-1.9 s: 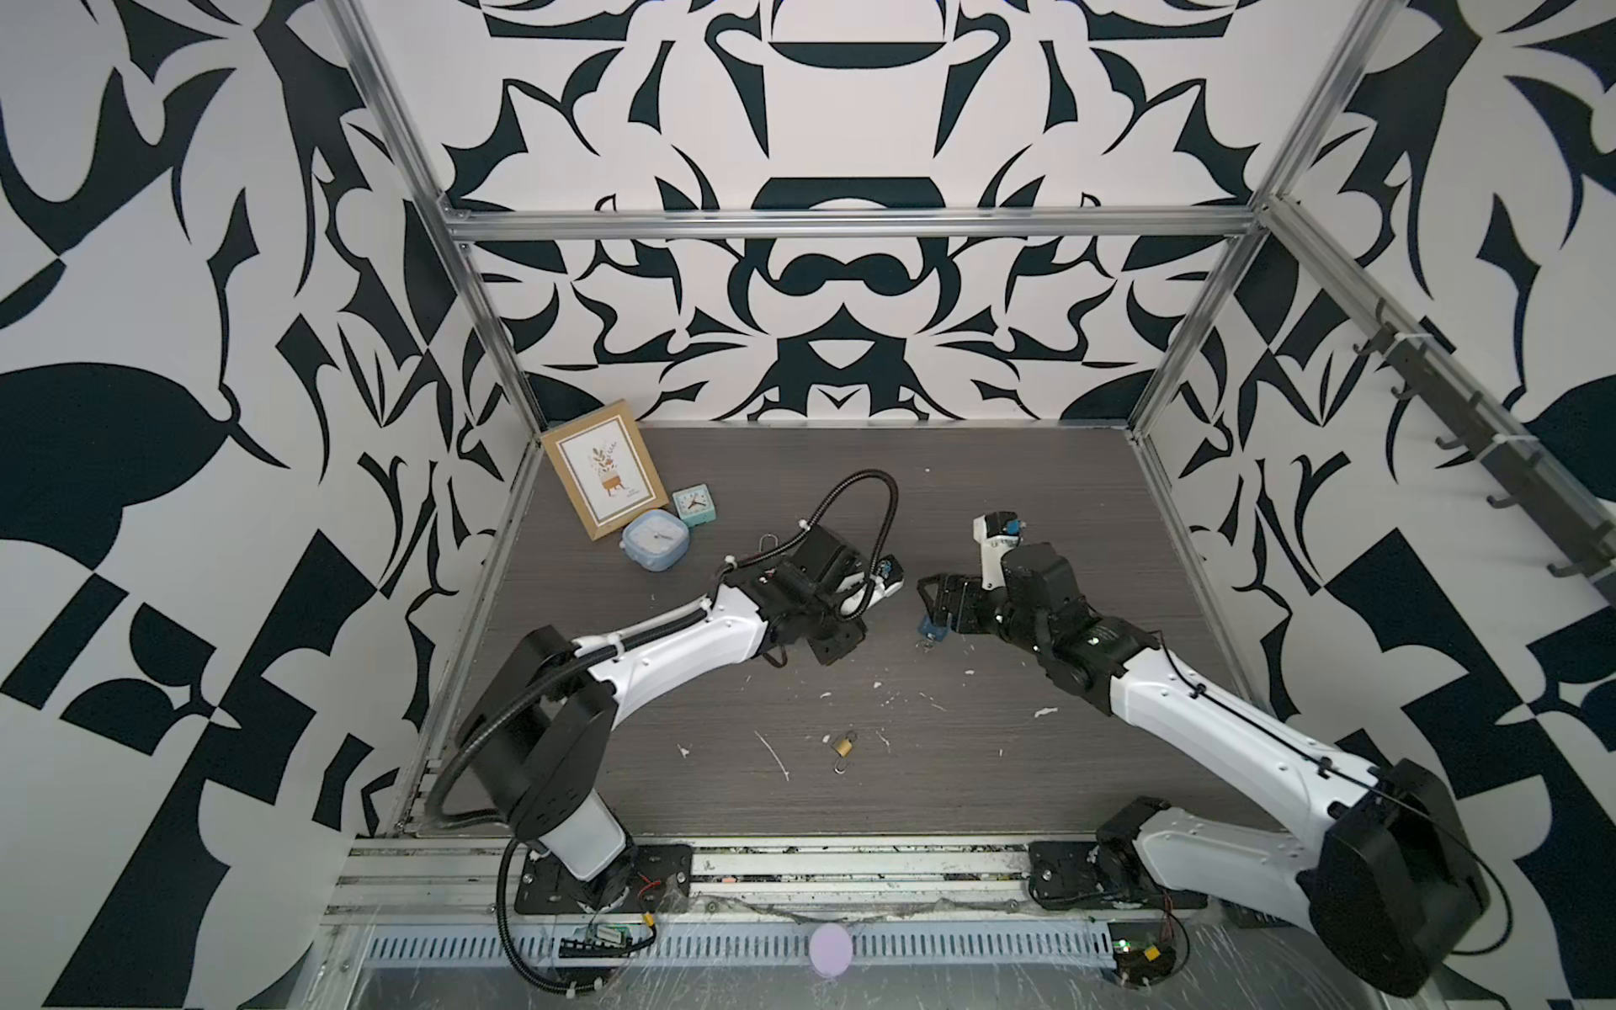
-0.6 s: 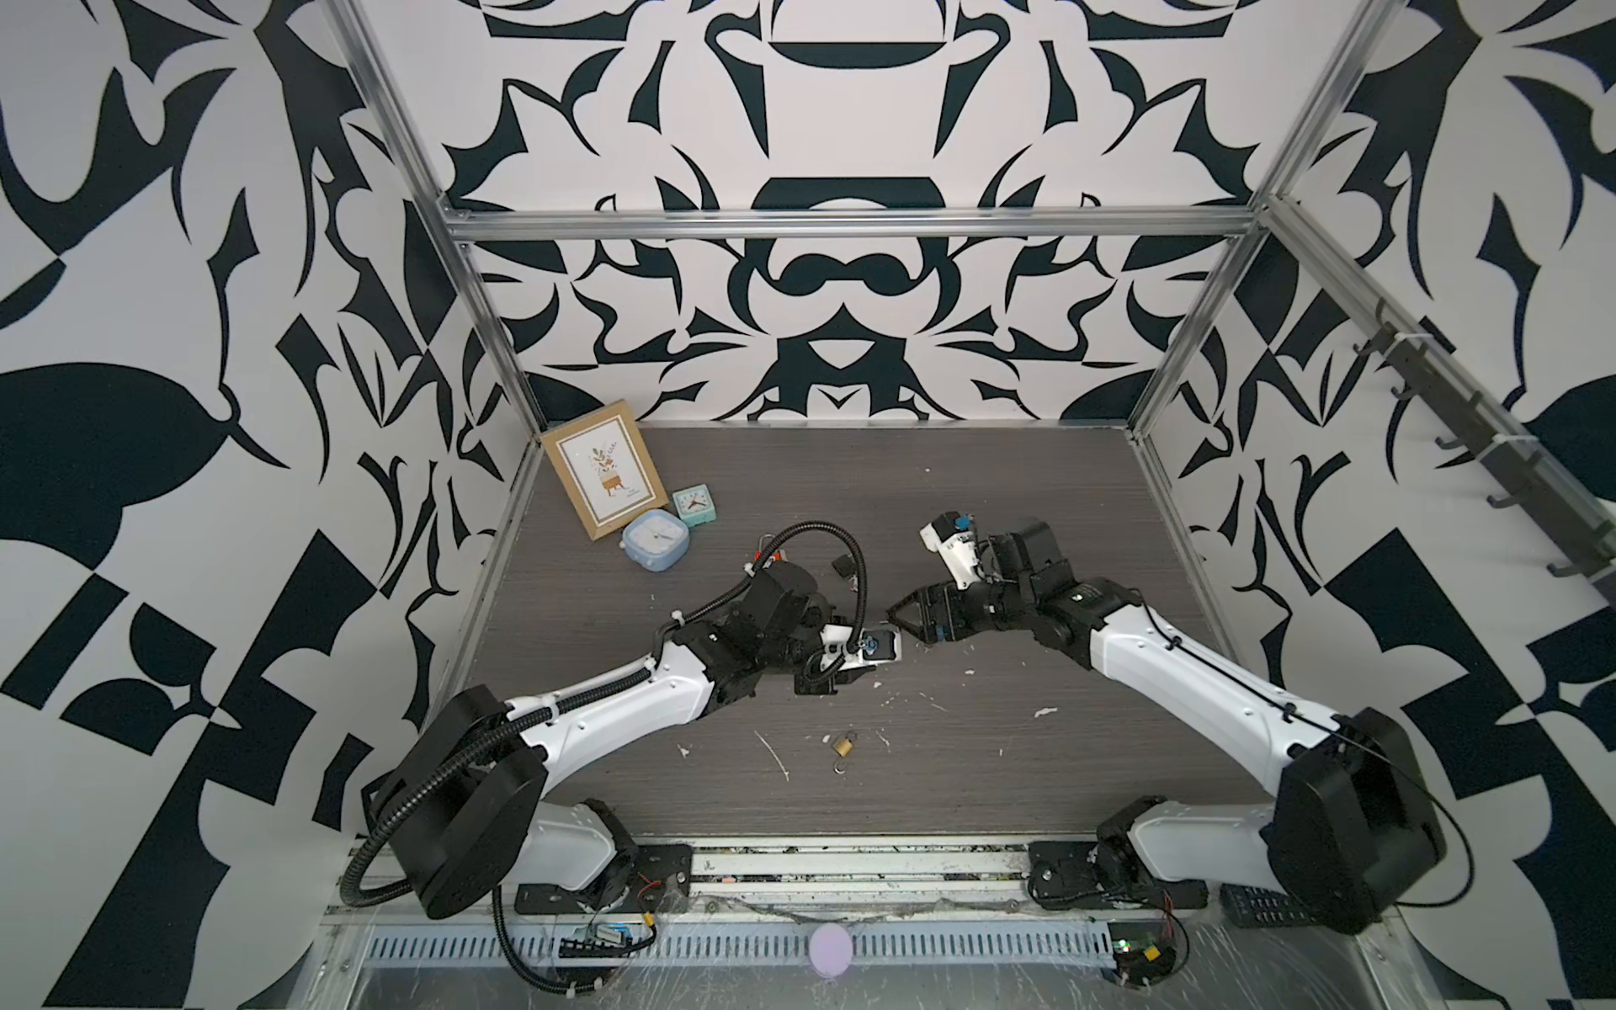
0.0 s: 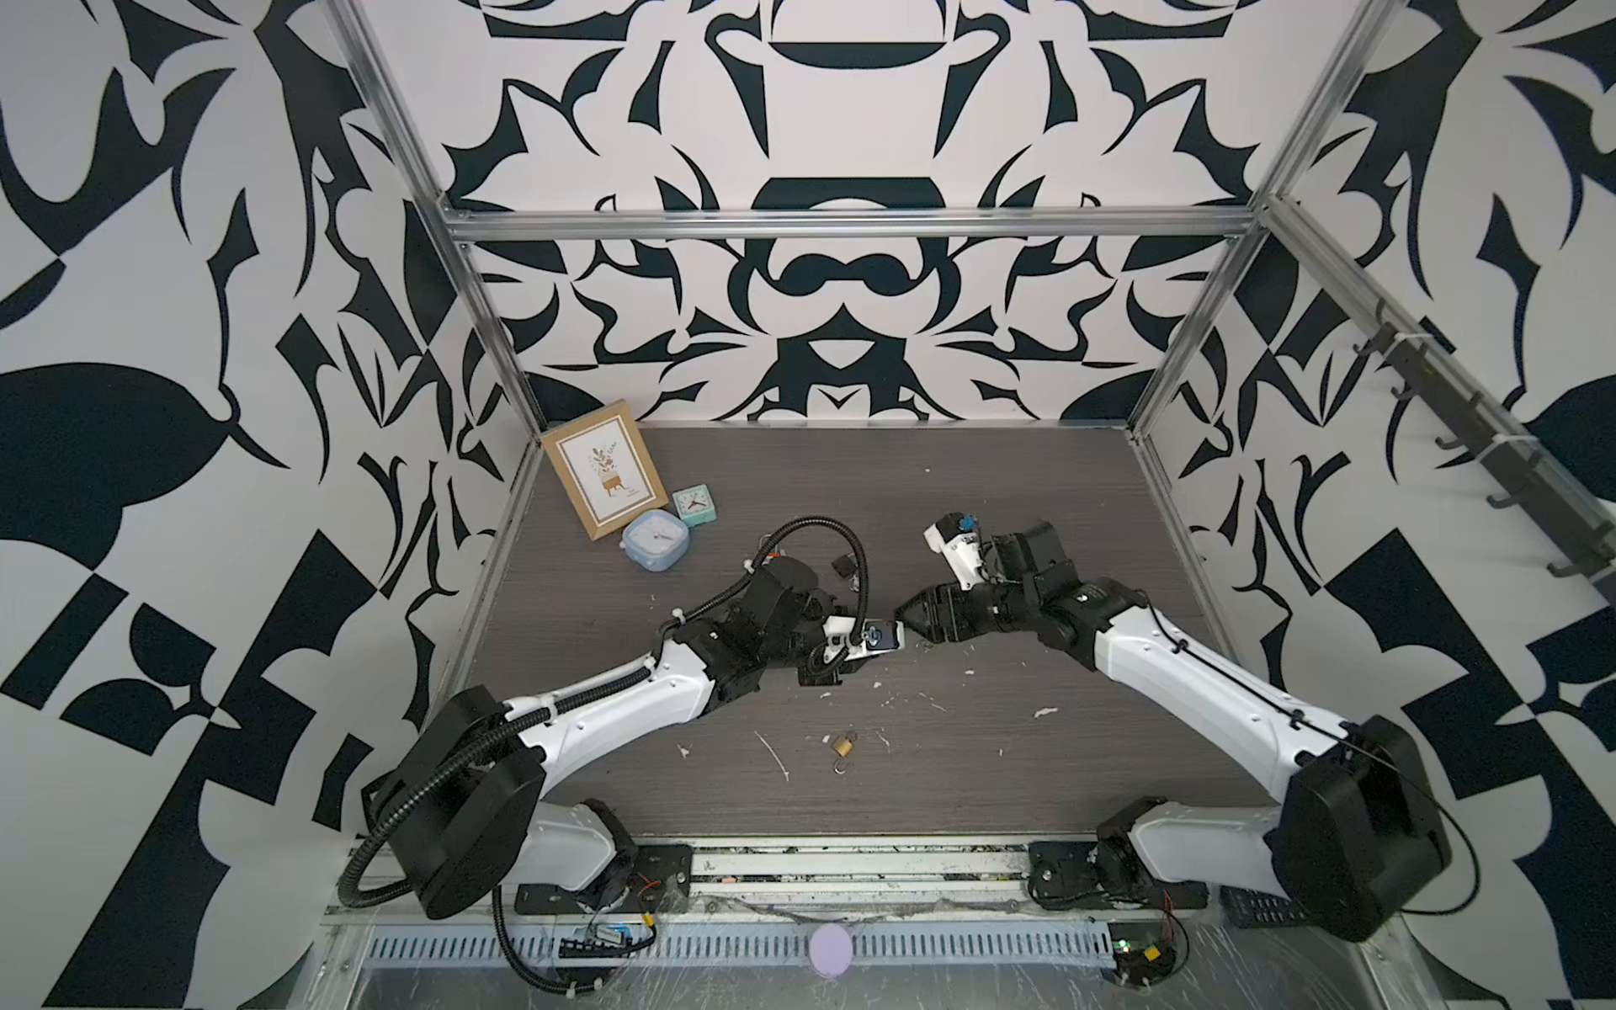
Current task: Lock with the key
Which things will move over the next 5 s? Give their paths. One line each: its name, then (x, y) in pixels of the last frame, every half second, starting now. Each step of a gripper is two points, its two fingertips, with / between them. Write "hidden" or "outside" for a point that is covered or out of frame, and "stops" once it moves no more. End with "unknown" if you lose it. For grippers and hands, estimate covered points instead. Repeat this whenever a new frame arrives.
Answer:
robot's left gripper: (873, 626)/(875, 652) (878, 622)/(880, 647) (877, 627)/(879, 652) (876, 625)/(878, 651) (875, 613)/(878, 638) (871, 602)/(876, 626) (870, 600)/(876, 624) (868, 602)/(875, 626) (862, 603)/(870, 626) (854, 597)/(863, 620) (850, 592)/(860, 614)
robot's right gripper: (896, 615)/(923, 608) (899, 613)/(919, 603) (892, 626)/(905, 619) (893, 629)/(902, 624) (897, 623)/(898, 623) (891, 613)/(893, 613) (886, 607)/(888, 606) (883, 608)/(884, 607) (877, 609)/(878, 609) (863, 605)/(864, 605) (860, 597)/(862, 596)

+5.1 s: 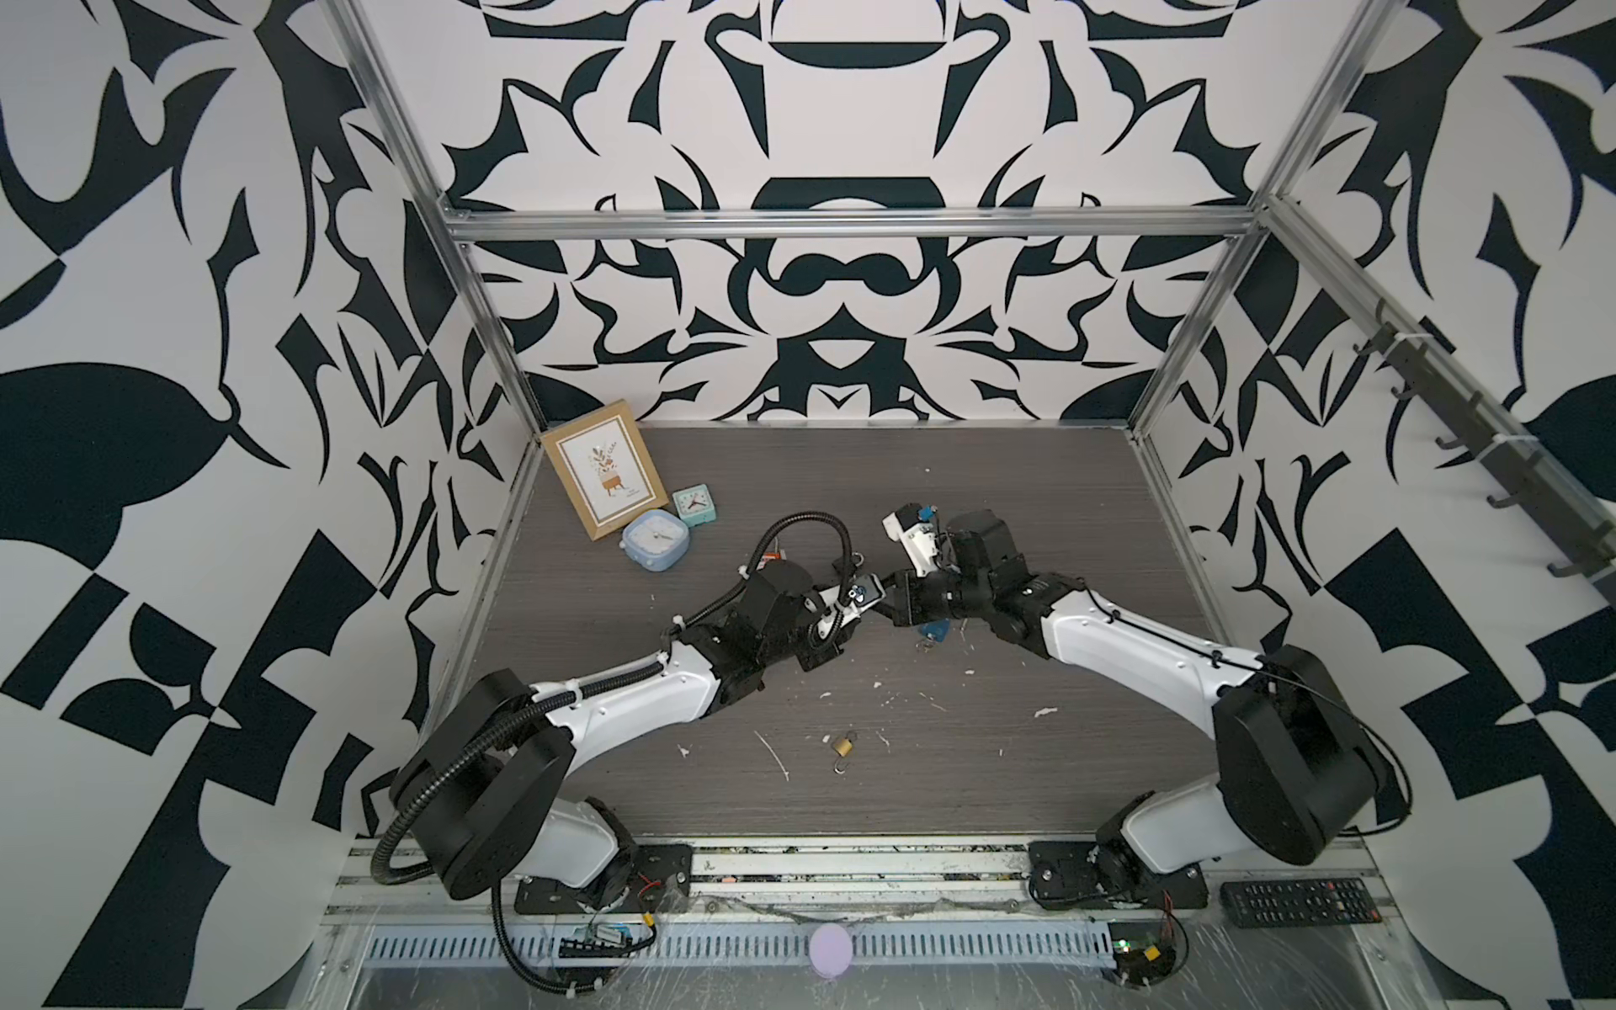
robot's left gripper: (848, 597)/(859, 618) (827, 590)/(844, 607) (829, 559)/(848, 556) (817, 598)/(832, 584) (814, 597)/(828, 582) (812, 596)/(827, 581) (810, 603)/(825, 587) (803, 602)/(818, 586) (740, 563)/(751, 544) (757, 587)/(772, 570) (776, 623)/(788, 604)
robot's right gripper: (859, 600)/(861, 599) (880, 562)/(900, 560) (910, 593)/(931, 583) (857, 595)/(869, 591) (835, 600)/(845, 599) (828, 600)/(833, 600) (825, 604)/(826, 604) (823, 607)/(823, 607) (838, 654)/(838, 654) (830, 609)/(840, 604) (811, 610)/(820, 605)

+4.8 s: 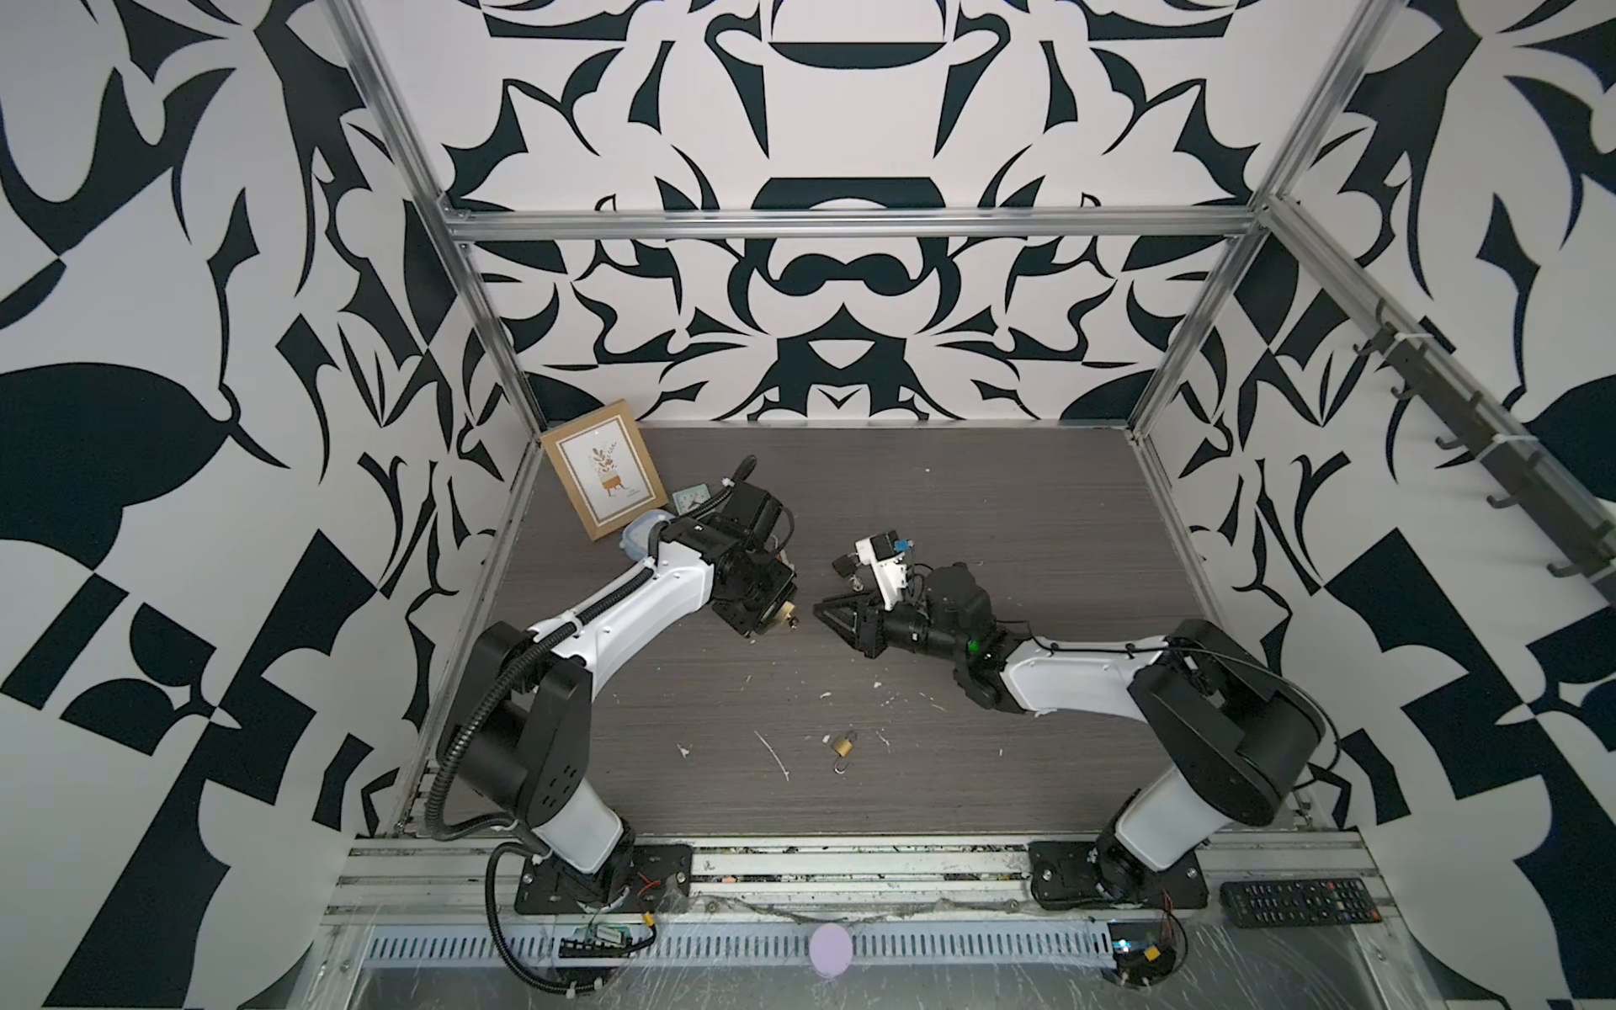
large brass padlock: (785, 611) (788, 614) (789, 613) (790, 611) (793, 612) (793, 614) (771, 600) (737, 581) hidden hidden (846, 662)
robot's left gripper: (773, 618)/(787, 600) (778, 622)/(790, 603) (782, 622)/(793, 602) (784, 622)/(796, 602) (786, 622)/(797, 603) (787, 624)/(799, 605) (783, 622)/(794, 602) (722, 591)/(732, 571) (815, 619)/(836, 613) (838, 664)/(860, 667) (840, 659)/(861, 662)
robot's right gripper: (815, 609)/(824, 603) (802, 617)/(812, 612) (791, 625)/(800, 622) (791, 620)/(801, 616) (798, 619)/(803, 617) (804, 618)/(805, 618) (805, 619)/(805, 619) (821, 634)/(821, 634) (904, 602)/(904, 602) (927, 620)/(928, 621) (929, 626)/(930, 626)

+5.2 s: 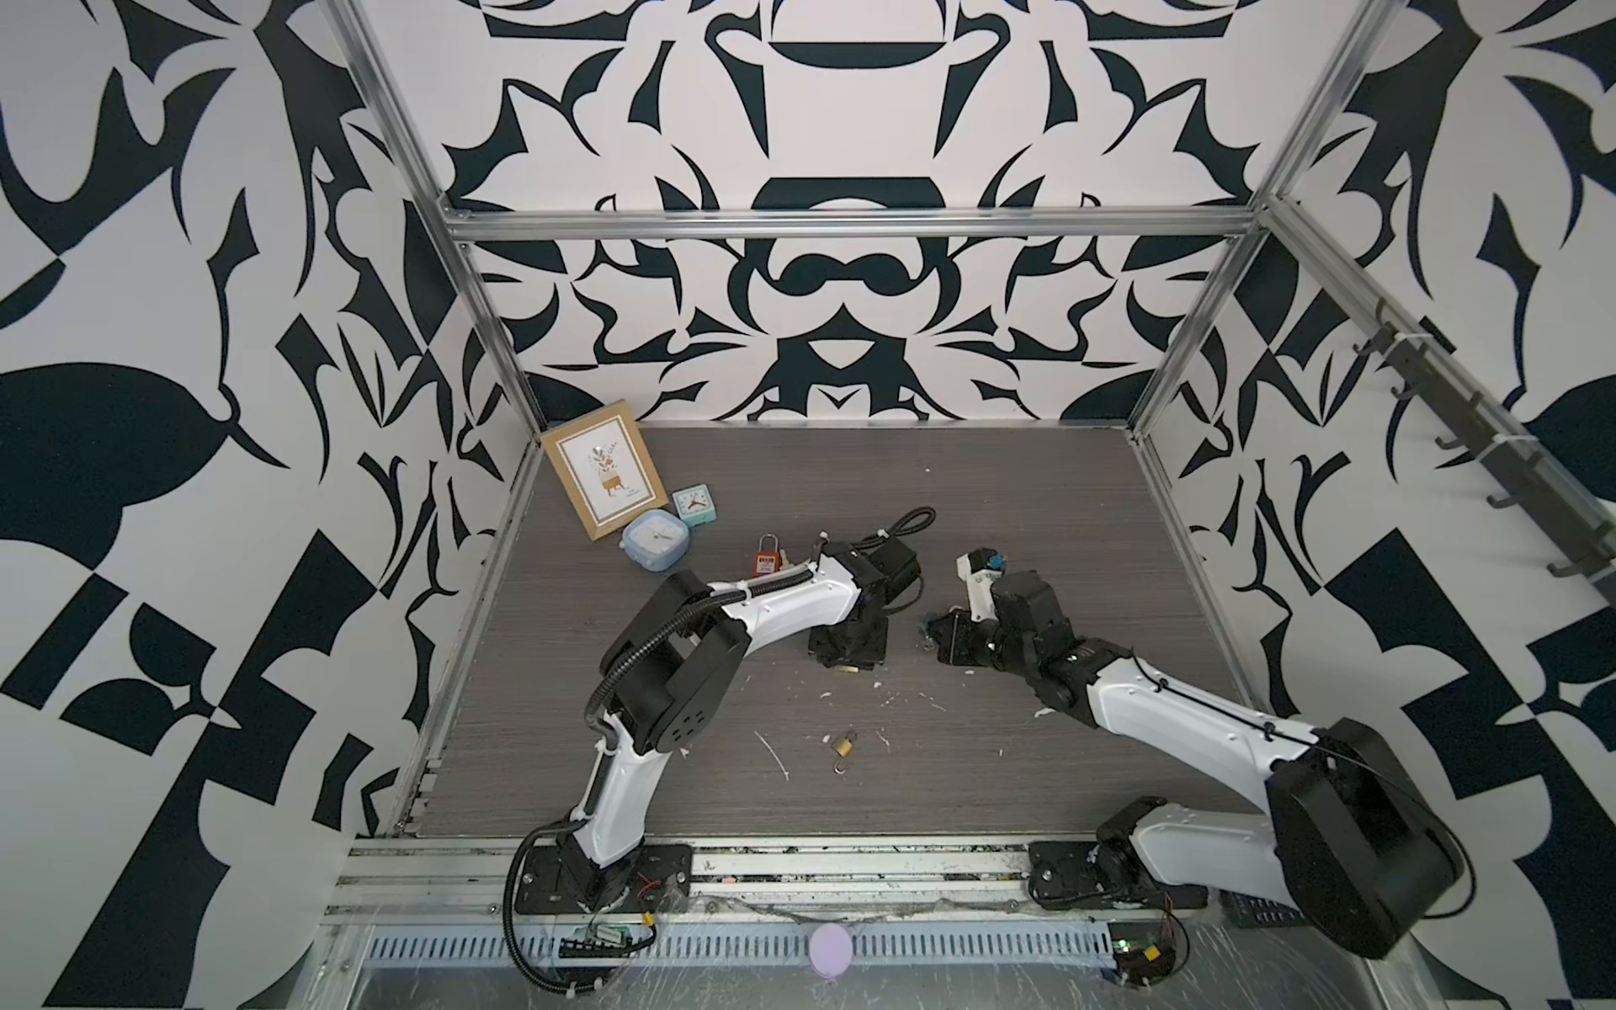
robot's left gripper: (837, 660)/(858, 663) (833, 657)/(854, 660) (828, 653)/(857, 658) (800, 600)/(855, 601) (702, 617)/(767, 602) (720, 613)/(782, 598) (722, 613)/(784, 597) (718, 612)/(781, 598) (780, 674)/(845, 701) (806, 727)/(861, 773) (796, 723)/(851, 767)
robot's right gripper: (929, 626)/(930, 626) (927, 628)/(928, 628) (925, 631)/(926, 631) (910, 641)/(911, 641) (880, 654)/(881, 654) (867, 651)/(868, 651) (857, 654)/(863, 655) (859, 628)/(884, 628) (885, 619)/(938, 608) (911, 638)/(968, 629) (911, 643)/(968, 634)

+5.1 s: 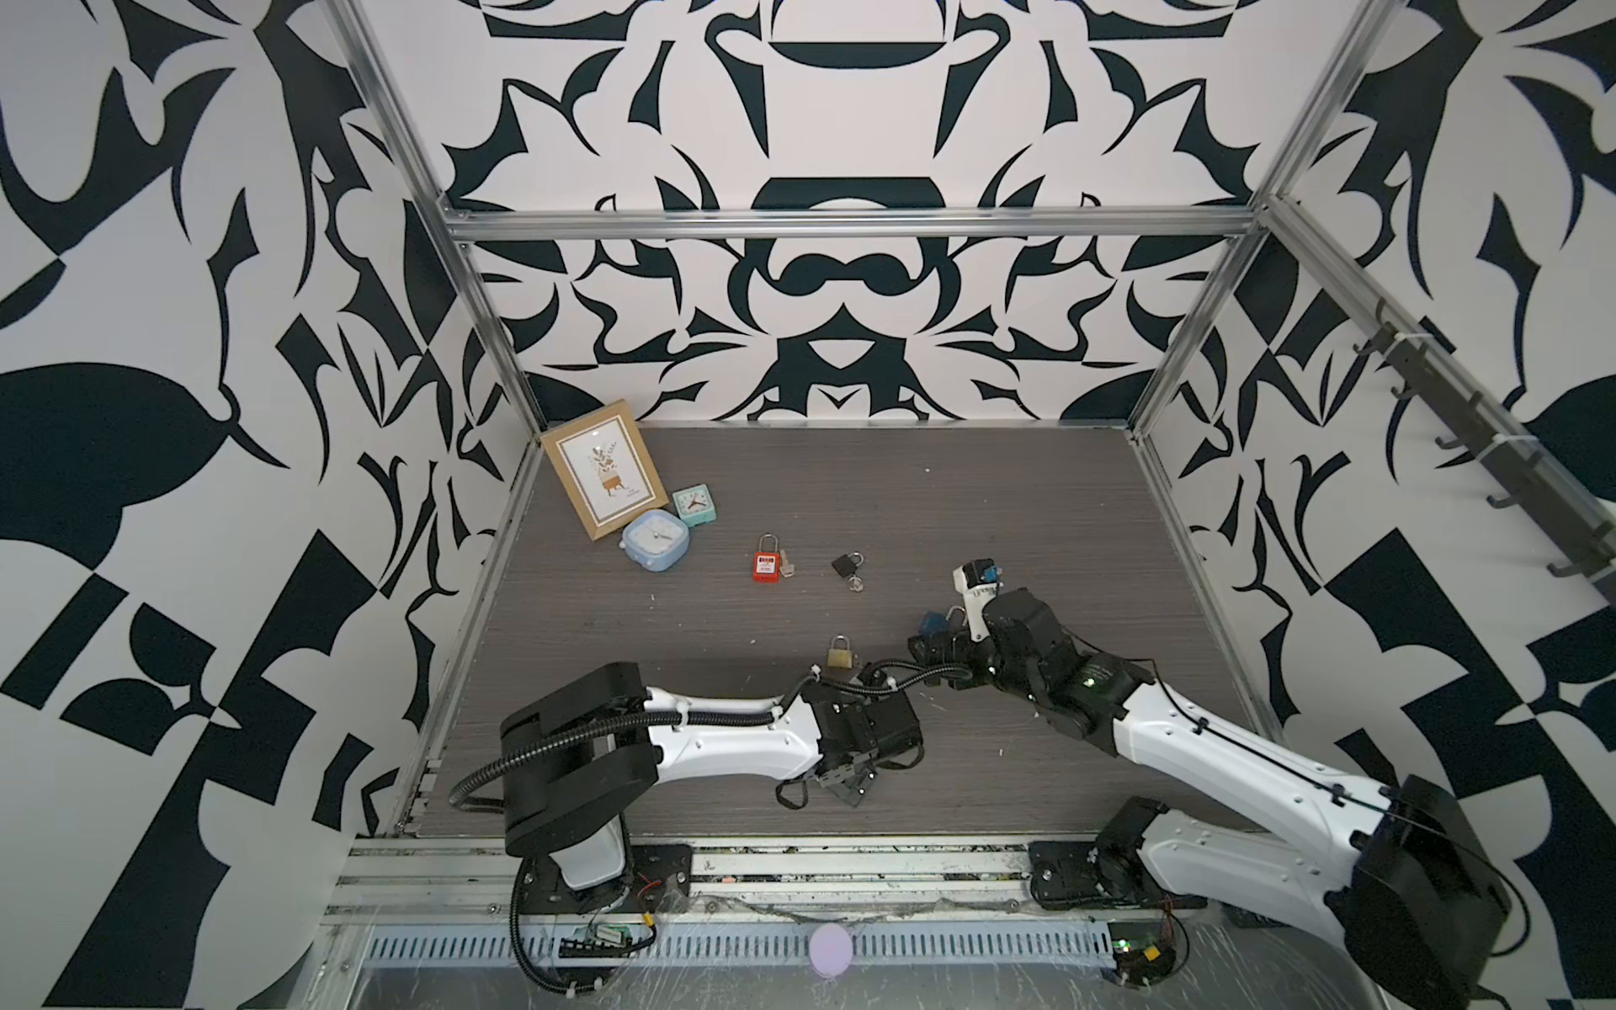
robot's left gripper: (794, 724)/(849, 767) (767, 720)/(825, 758) (751, 697)/(812, 724) (751, 671)/(819, 676) (784, 739)/(835, 701) (819, 771)/(856, 732) (828, 749)/(860, 715) (825, 744)/(851, 717) (828, 750)/(855, 724) (836, 752)/(858, 732) (842, 751)/(858, 736)
robot's right gripper: (911, 643)/(968, 633) (907, 640)/(963, 630) (903, 639)/(959, 629) (905, 638)/(960, 627) (914, 646)/(969, 640) (918, 679)/(968, 674) (933, 698)/(982, 692) stops

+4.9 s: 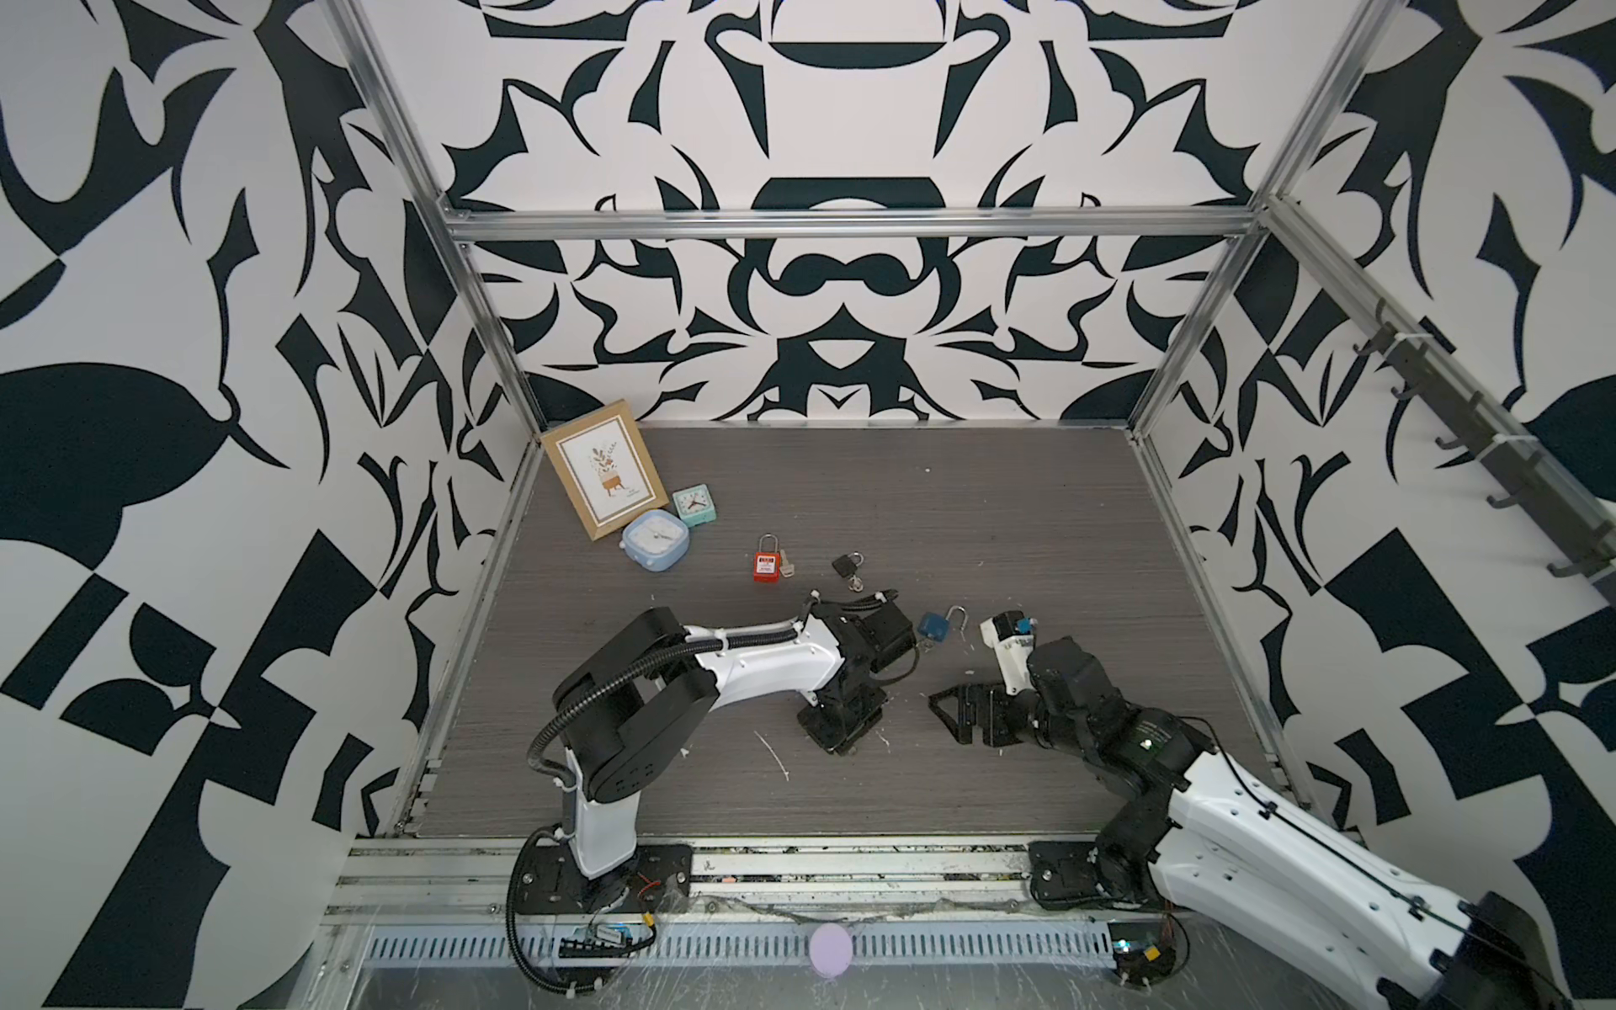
robot's left gripper: (842, 750)/(858, 736) (842, 748)/(859, 732) (842, 745)/(855, 734) (841, 723)/(851, 716) (843, 646)/(855, 650) (842, 677)/(846, 692) (861, 678)/(862, 693) (864, 671)/(865, 685) (863, 650)/(866, 664) stops
robot's right gripper: (931, 702)/(981, 696) (931, 702)/(981, 696) (930, 701)/(981, 696) (932, 694)/(983, 689) (956, 615)/(1010, 611) (907, 599)/(945, 599) (876, 640)/(904, 631) (881, 657)/(900, 650) (889, 655)/(901, 649) (884, 643)/(892, 637) (878, 646)/(885, 642)

